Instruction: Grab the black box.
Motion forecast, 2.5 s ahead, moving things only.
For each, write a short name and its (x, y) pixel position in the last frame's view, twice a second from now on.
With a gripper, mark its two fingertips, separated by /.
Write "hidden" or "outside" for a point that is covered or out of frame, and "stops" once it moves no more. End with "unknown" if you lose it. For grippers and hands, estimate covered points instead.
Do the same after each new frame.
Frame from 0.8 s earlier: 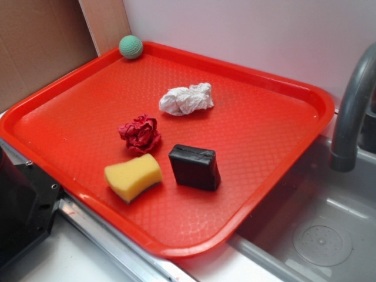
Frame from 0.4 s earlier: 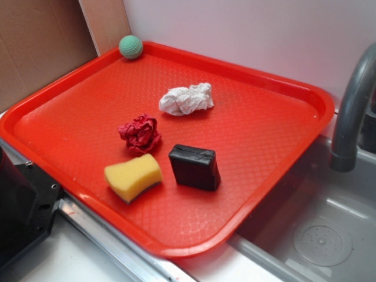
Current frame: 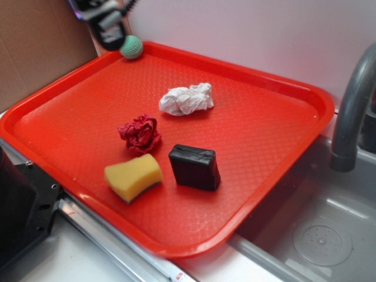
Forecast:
black box: (195, 167) (195, 167) (195, 167) (193, 168) (145, 99) hidden
robot's right gripper: (110, 23)/(128, 43) (195, 67)/(185, 98) (212, 155)/(192, 192) (207, 172)/(195, 197) (176, 113)/(170, 138) outside/(53, 0)

